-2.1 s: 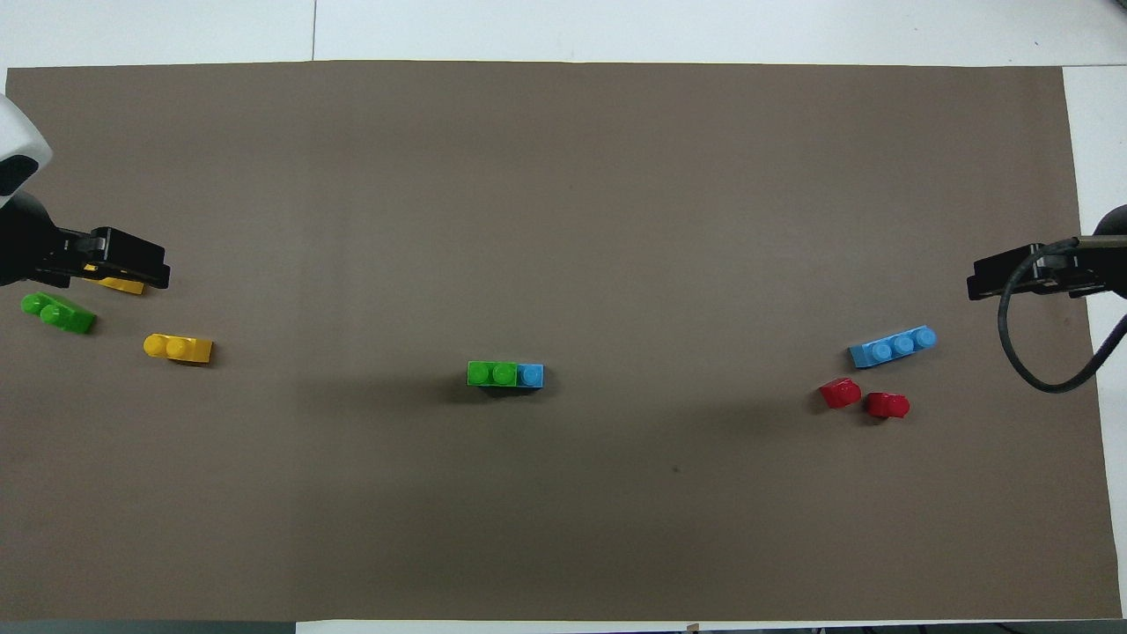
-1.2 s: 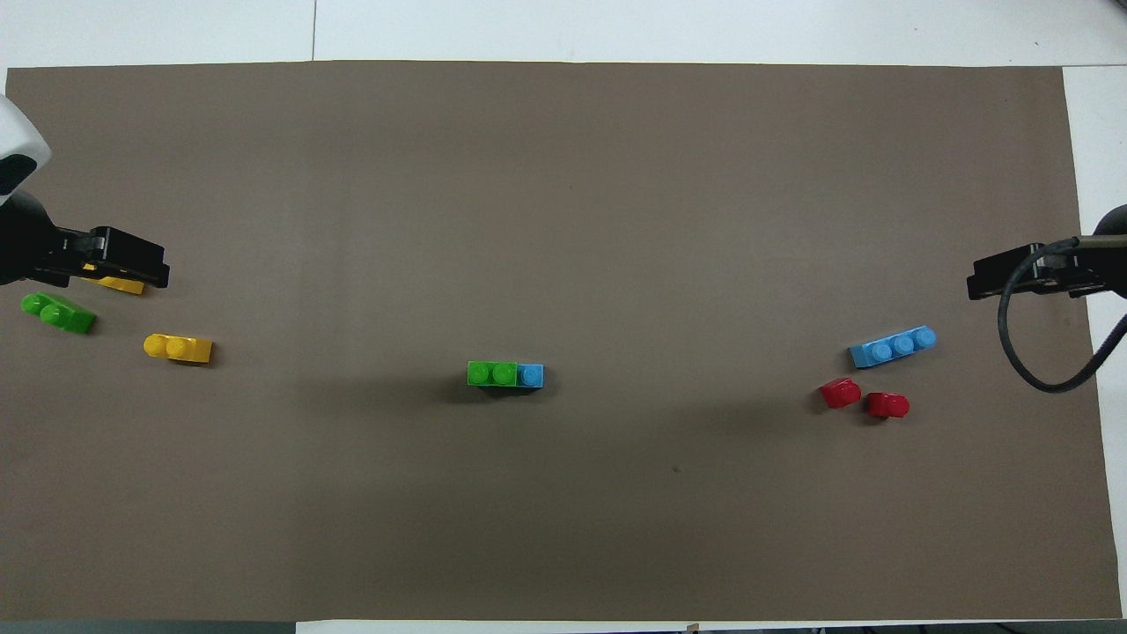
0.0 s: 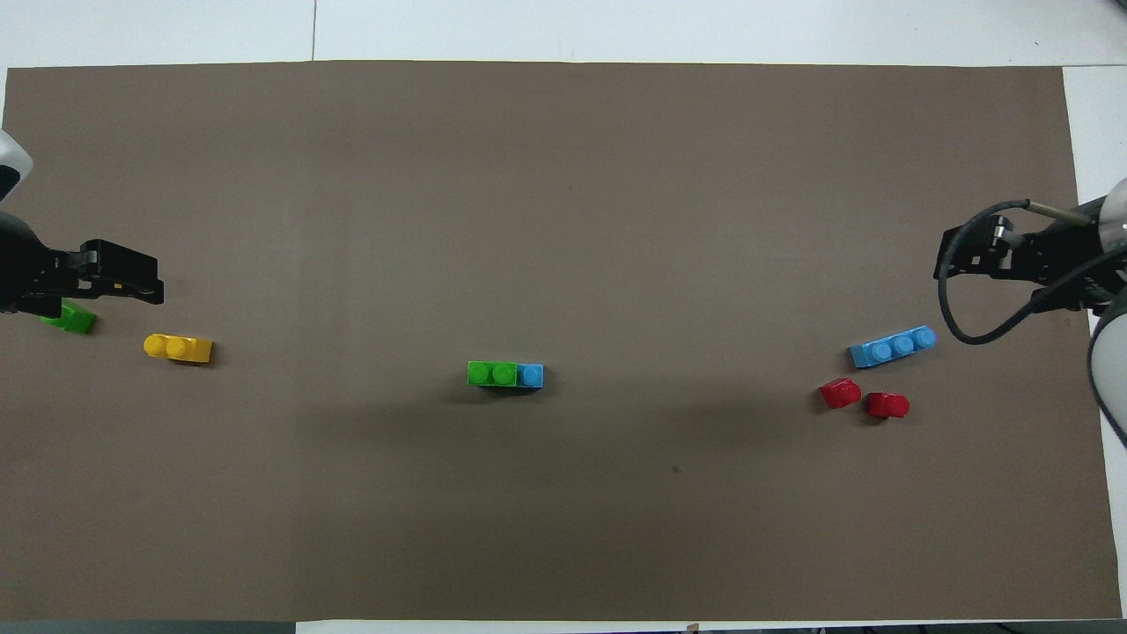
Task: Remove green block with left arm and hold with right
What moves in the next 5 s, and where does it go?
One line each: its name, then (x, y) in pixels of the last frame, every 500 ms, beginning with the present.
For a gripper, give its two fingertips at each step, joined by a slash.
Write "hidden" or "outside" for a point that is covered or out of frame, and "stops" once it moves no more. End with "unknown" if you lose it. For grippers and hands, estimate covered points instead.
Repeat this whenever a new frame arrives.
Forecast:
robot's left gripper: (153, 291)/(56, 305) (173, 294)/(78, 320) (245, 291)/(174, 354) (308, 287)/(275, 367) (370, 299)/(364, 379) (420, 305)/(422, 378) (439, 322)/(446, 392) (453, 327)/(462, 395) (460, 326)/(471, 392) (466, 334)/(475, 399) (472, 335)/(483, 400)
robot's right gripper: (1026, 300)/(937, 270) (920, 343)/(852, 284) (877, 355)/(828, 282) (844, 355)/(809, 276) (775, 369)/(748, 290) (727, 379)/(712, 301) (670, 392)/(661, 318) (631, 394)/(622, 322) (607, 397)/(600, 327) (587, 406)/(580, 338) (570, 417)/(563, 351)

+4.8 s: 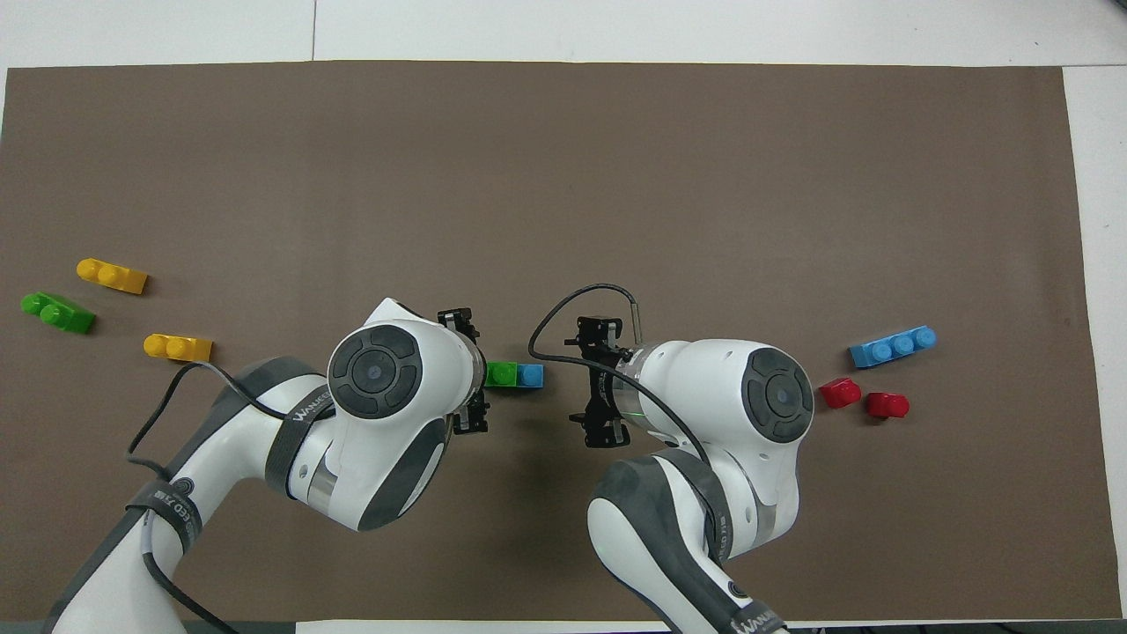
green block: (493, 373) (493, 373) (493, 373) (493, 373) (493, 373) (493, 373) (493, 373) (489, 373) (488, 373) (484, 365) (440, 338)
robot's left gripper: (472, 335)/(482, 401) (472, 336)/(482, 401) (473, 337)/(483, 401) (476, 341)/(486, 405) (476, 341)/(486, 405) (476, 341)/(486, 405) (476, 341)/(485, 405) (476, 341)/(485, 405) (476, 348)/(482, 394) (475, 355)/(478, 378) (440, 315)/(445, 340)
robot's right gripper: (575, 413)/(570, 345) (571, 421)/(563, 356) (563, 423)/(553, 360) (555, 411)/(544, 349) (545, 403)/(540, 340) (542, 399)/(537, 337) (537, 387)/(534, 348) (532, 381)/(530, 359) (531, 382)/(529, 359) (531, 376)/(529, 353) (529, 373)/(527, 350)

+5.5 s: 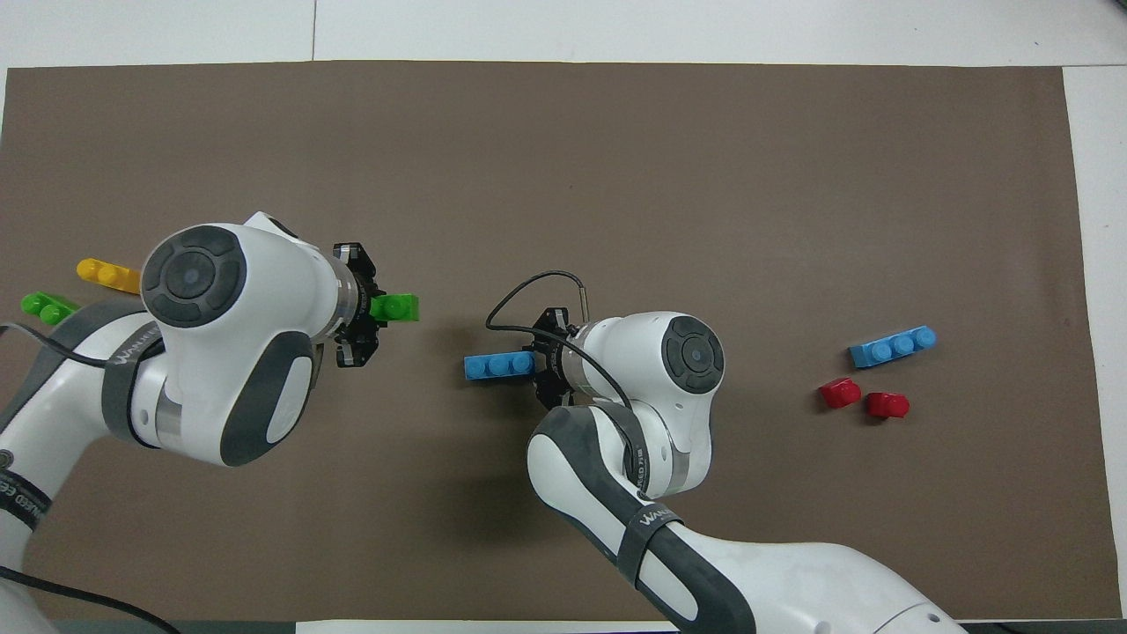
green block: (391, 308) (324, 302) (245, 308) (220, 304) (221, 291) (214, 283) (212, 276) stops
long blue block: (500, 366) (500, 366) (551, 334) (690, 289) (754, 285) (807, 285) (825, 290) (819, 301) stops
robot's left gripper: (380, 295)/(382, 320) (291, 283)/(285, 307) (244, 287)/(232, 309) (220, 284)/(209, 304) (222, 268)/(211, 287) (201, 268)/(190, 288) (212, 253)/(199, 271) (220, 248)/(196, 277) (236, 225)/(194, 270) (205, 226)/(144, 260) (168, 243)/(90, 259)
robot's right gripper: (529, 373)/(527, 350) (529, 373)/(527, 350) (576, 345)/(574, 321) (727, 292)/(720, 267) (797, 283)/(788, 260) (834, 287)/(827, 264) (847, 292)/(841, 270) (840, 303)/(834, 282) (840, 304)/(834, 282) (852, 305)/(841, 257) (875, 295)/(861, 243)

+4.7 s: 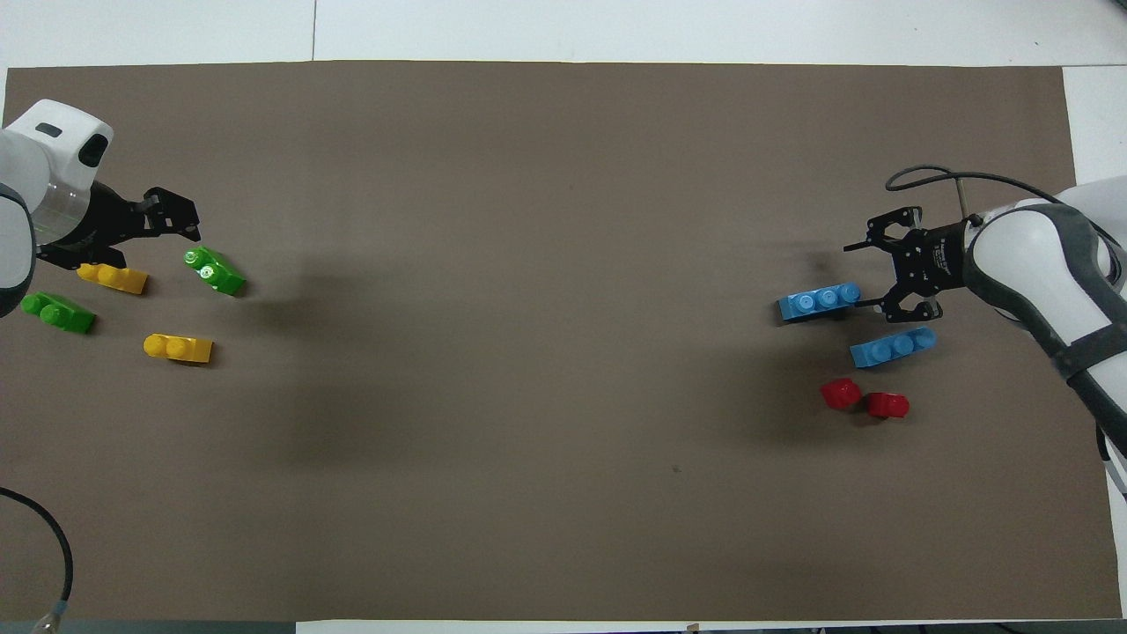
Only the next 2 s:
robot's left gripper: (191, 232)/(122, 258) (163, 249)/(82, 261) (151, 268)/(62, 268) (162, 271)/(71, 269) (142, 262)/(47, 265)
robot's right gripper: (855, 301)/(845, 251) (898, 297)/(878, 240) (975, 293)/(922, 234) (1058, 311)/(978, 267) (1094, 319)/(1000, 307)

